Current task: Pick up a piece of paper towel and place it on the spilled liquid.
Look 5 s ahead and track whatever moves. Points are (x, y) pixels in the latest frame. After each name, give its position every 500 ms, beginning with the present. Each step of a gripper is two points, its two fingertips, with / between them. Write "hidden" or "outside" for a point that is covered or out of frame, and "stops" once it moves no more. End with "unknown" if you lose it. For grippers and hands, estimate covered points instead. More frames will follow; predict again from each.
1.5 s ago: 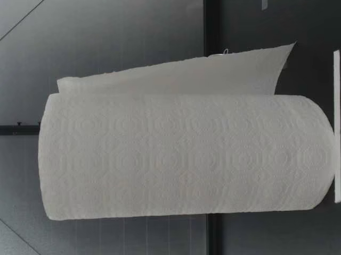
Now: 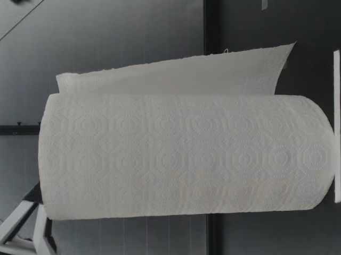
white paper towel sheet: (178, 81) (178, 82) (178, 82) (176, 79) (176, 79) (178, 71) (198, 45) (227, 19) (239, 9) (236, 17) (237, 20)
right gripper: outside (94, 56)/(98, 52) (123, 87)/(126, 82) (128, 89)/(134, 84) (136, 78)/(139, 76) (155, 56)/(157, 54) (182, 19)/(184, 18) outside outside (223, 7)/(225, 5) (222, 11)/(224, 8)

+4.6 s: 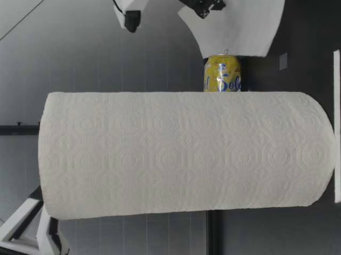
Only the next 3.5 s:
white paper towel sheet: (235, 19) (238, 20) (240, 22) (244, 23) stops
left gripper: (47, 182)/(56, 186) (47, 182)/(56, 186) (47, 182)/(56, 186) (47, 182)/(56, 186) (43, 184)/(52, 188) (28, 192)/(36, 193) outside outside
right gripper: (223, 7)/(225, 5) (222, 12)/(224, 9) (221, 16)/(223, 14) (204, 11)/(203, 8) (160, 6)/(160, 1) (76, 23)/(79, 7) outside outside

